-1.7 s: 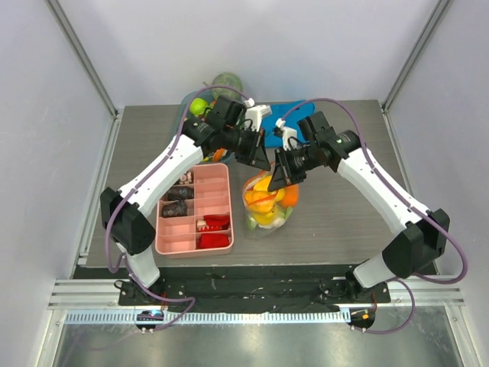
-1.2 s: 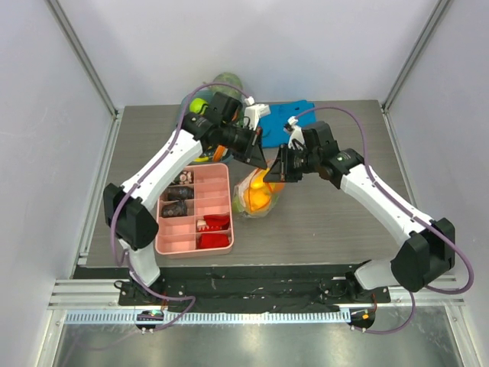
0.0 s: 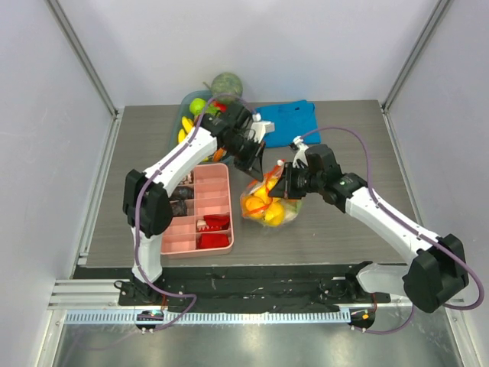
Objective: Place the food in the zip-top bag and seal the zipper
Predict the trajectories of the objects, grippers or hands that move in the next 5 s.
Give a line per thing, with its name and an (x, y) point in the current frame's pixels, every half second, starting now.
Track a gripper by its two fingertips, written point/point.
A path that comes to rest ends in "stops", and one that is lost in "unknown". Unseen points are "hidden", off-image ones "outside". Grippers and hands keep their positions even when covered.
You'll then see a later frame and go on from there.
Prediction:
clear zip-top bag of food: (270, 199) (261, 192) (261, 190) (261, 188) (261, 186) (261, 184) (261, 181) stops
robot's left gripper: (263, 180)/(263, 180) (268, 167)/(268, 167) (262, 178)/(268, 180) (265, 177)/(266, 177) (259, 161)/(259, 161) (254, 165)/(254, 166) (258, 164)/(258, 164) (263, 160)/(263, 160) (268, 162)/(269, 163) (272, 157)/(272, 158) (274, 159)/(274, 159)
robot's right gripper: (270, 194)/(270, 194) (270, 181)/(271, 181) (268, 176)/(269, 176) (268, 172)/(268, 172) (273, 174)/(291, 164) (297, 184)/(310, 163) (298, 169)/(308, 150) (291, 166)/(298, 148) (289, 154)/(290, 150) (294, 166)/(294, 166) (299, 179)/(307, 162)

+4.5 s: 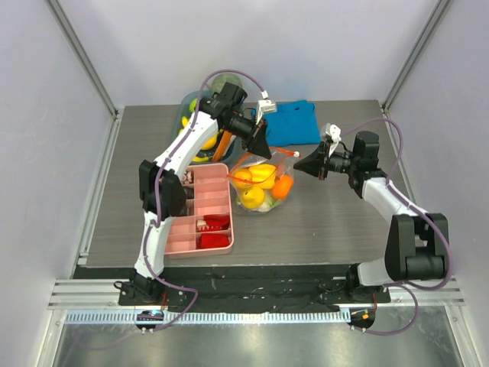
robot's left gripper: (272, 157)/(272, 158) (274, 159)/(274, 159) (276, 157)/(276, 157) (278, 155)/(278, 155) (272, 139)/(276, 148) (302, 148)/(300, 167) (301, 162)/(300, 175) (304, 170)/(304, 172) (297, 169)/(297, 170) (286, 167)/(286, 168) (274, 167)/(274, 168)
robot's right gripper: (294, 165)/(294, 165) (298, 179)/(304, 163) (298, 173)/(302, 154) (289, 164)/(289, 163) (290, 169)/(290, 169) (290, 181)/(290, 181) (290, 181)/(290, 181) (289, 179)/(289, 179) (289, 179)/(289, 179) (294, 177)/(294, 177) (296, 184)/(301, 173)

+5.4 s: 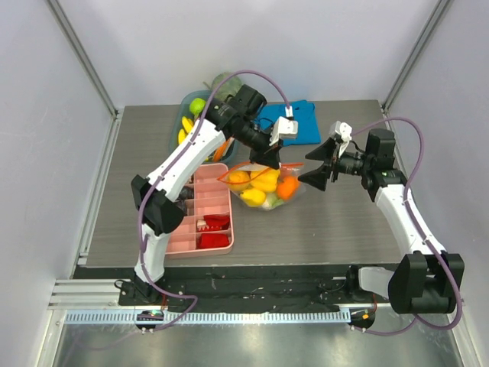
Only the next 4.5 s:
clear zip-top bag of food: (264, 185) (264, 190) (270, 196) (280, 191) (284, 191) (287, 192) (292, 188) (298, 175) (291, 180) (285, 198)
robot's left gripper: (280, 167)/(280, 168) (284, 173)/(283, 174) (274, 178)/(274, 180) (250, 171)/(250, 172) (239, 169)/(239, 171) (248, 170)/(248, 172) (251, 170)/(251, 171) (251, 159)/(255, 171) (231, 138)/(244, 150) (216, 144)/(232, 152)
robot's right gripper: (299, 177)/(306, 156) (289, 180)/(290, 168) (291, 177)/(291, 176) (309, 175)/(309, 175) (313, 178)/(313, 178) (297, 189)/(300, 167) (291, 186)/(293, 171) (297, 170)/(297, 170) (299, 151)/(299, 150) (287, 229)/(287, 227)

